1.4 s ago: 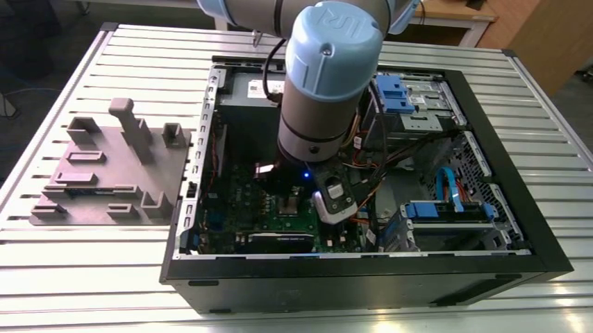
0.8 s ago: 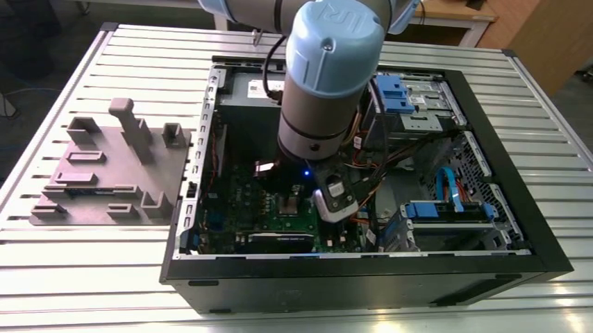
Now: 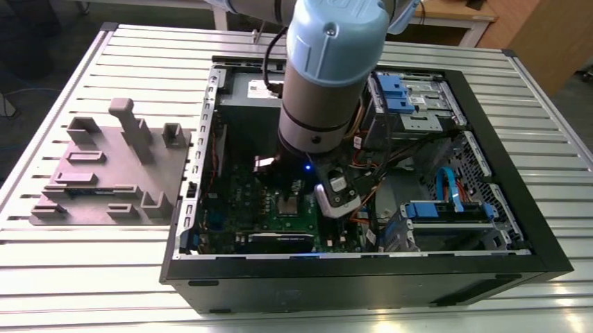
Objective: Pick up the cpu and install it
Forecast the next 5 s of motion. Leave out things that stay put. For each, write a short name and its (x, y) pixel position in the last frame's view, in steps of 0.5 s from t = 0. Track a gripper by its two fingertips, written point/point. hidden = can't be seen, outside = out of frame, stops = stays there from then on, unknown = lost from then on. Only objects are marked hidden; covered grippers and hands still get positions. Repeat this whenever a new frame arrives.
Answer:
metal CPU socket load plate: (288, 192) (288, 190) (288, 188) (288, 187) (288, 187) (288, 186) (288, 185) (288, 184) (288, 183) (288, 180) (288, 176)
gripper: (302, 199)/(289, 198) (302, 197)/(290, 196) (296, 195)/(296, 195) (296, 194)/(296, 194) (296, 194)/(296, 194) (296, 194)/(296, 194) (296, 192)/(296, 192) (297, 192)/(296, 192) (297, 191)/(296, 191) (297, 190)/(297, 190) (298, 186)/(297, 186)

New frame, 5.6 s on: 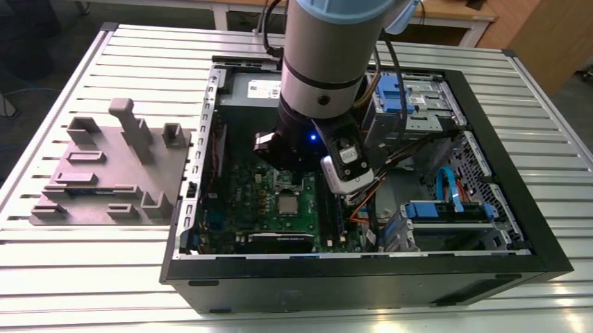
gripper: (299, 182)/(298, 182) (299, 182)/(298, 182) (299, 181)/(298, 181) (299, 181)/(298, 181) (298, 182)/(298, 182) (307, 182)/(307, 182) (314, 182)/(313, 182) stops

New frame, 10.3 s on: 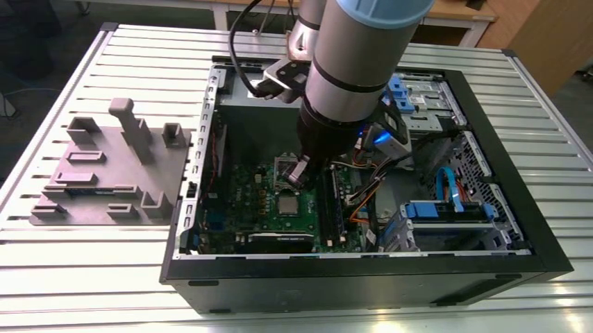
gripper: (308, 188)/(308, 189) (308, 185)/(308, 185) (312, 184)/(311, 184) (311, 185)/(311, 185) (311, 185)/(311, 185) (311, 185)/(311, 185) (313, 185)/(313, 185) (316, 183)/(316, 183) (315, 182)/(315, 182) stops

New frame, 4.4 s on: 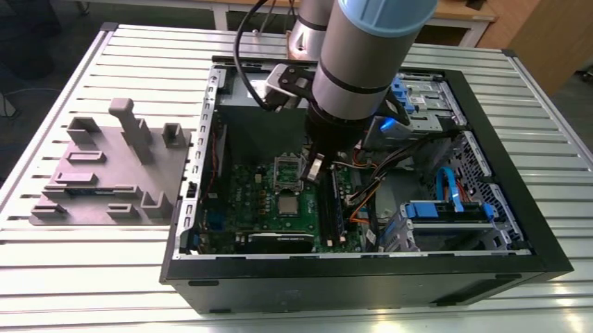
gripper: (315, 179)/(315, 179) (315, 177)/(315, 177) (315, 179)/(315, 179) (321, 177)/(321, 178) (321, 172)/(321, 172) (321, 168)/(321, 168) stops

